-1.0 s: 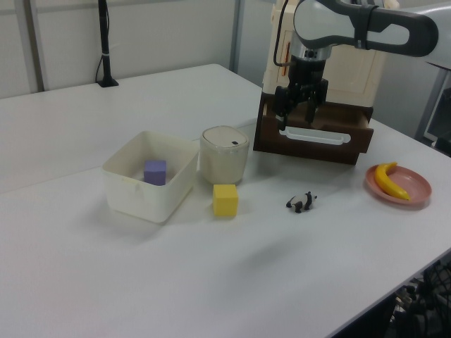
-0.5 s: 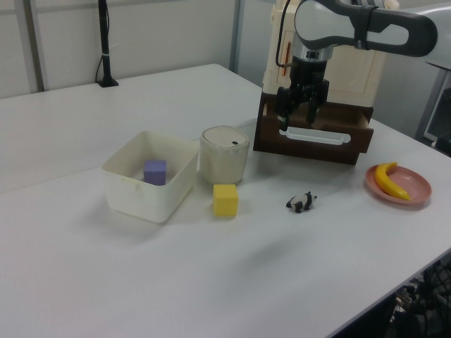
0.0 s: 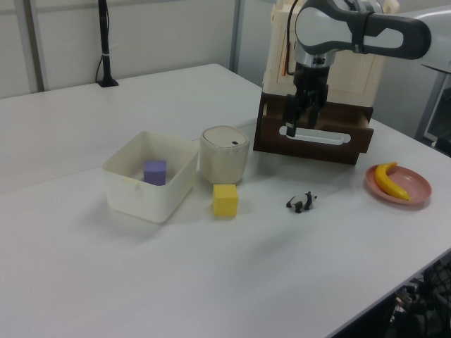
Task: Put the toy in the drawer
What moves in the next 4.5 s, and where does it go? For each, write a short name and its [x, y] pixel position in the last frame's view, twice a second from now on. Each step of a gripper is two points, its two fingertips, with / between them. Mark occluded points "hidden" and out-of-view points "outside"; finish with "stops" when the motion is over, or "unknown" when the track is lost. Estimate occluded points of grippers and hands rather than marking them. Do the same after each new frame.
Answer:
black and white toy panda: [302, 202] [302, 202] [302, 202] [302, 202] [305, 189] [311, 155] [315, 119] [319, 106] [322, 128] [321, 131]
gripper: [311, 125]/[291, 135] [310, 144]/[301, 160] [298, 176]/[297, 195] [301, 193]/[304, 207] [304, 191]/[308, 199] [312, 148]/[313, 156] [317, 116]/[316, 124] [320, 102]/[318, 111] [322, 97]/[317, 112] [313, 103]/[301, 121]

